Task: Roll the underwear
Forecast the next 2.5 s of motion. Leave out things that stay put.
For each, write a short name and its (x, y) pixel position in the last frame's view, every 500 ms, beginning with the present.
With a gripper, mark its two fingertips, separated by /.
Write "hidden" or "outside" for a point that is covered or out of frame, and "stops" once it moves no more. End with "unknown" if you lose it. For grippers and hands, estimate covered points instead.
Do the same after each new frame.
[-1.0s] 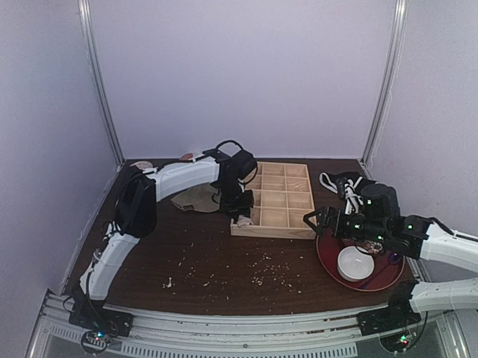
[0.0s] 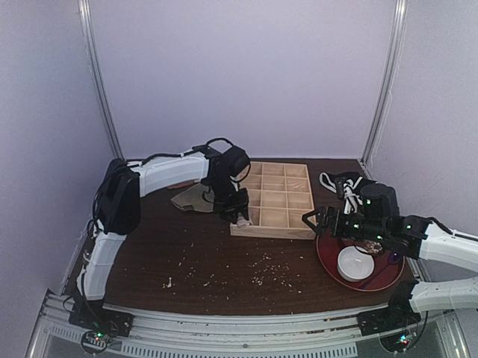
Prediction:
left gripper: (235, 222)/(247, 219) (236, 222)/(246, 219) (238, 223)/(249, 221) (239, 222)/(251, 220) (231, 209)/(250, 206) (223, 197)/(232, 195)
right gripper: (302, 216)/(302, 219) (302, 218)/(302, 221) (302, 218)/(302, 221) (302, 218)/(302, 221) (298, 215)/(299, 218) (288, 206)/(288, 209)

